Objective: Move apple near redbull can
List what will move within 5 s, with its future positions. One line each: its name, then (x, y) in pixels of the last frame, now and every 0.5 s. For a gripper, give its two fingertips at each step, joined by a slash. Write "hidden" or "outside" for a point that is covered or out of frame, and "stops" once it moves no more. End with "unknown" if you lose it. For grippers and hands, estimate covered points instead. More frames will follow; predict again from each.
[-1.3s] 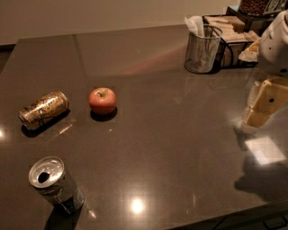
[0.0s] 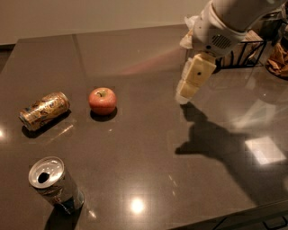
red apple: (103, 101) (103, 101) (103, 101) (103, 101) (103, 101) (105, 103) (108, 106) (108, 113) (104, 129) (95, 143) (87, 157)
robot gripper: (181, 102)/(185, 71) (143, 107)/(147, 77) (113, 115)/(117, 85) (102, 120)/(106, 90) (96, 122)/(101, 92) (101, 123)/(102, 94) (105, 124)/(104, 96) (108, 130)/(103, 102) (105, 150)/(97, 118) (99, 164)/(88, 131) (93, 178)/(79, 144)

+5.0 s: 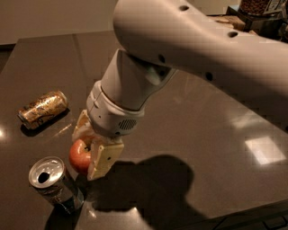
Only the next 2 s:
red apple: (87, 157) (87, 159) (87, 162) (90, 164) (92, 167)
robot gripper: (93, 178)/(79, 144) (93, 180)/(79, 146) (93, 183)/(79, 150) (96, 185)/(81, 152) (98, 187)/(83, 155)

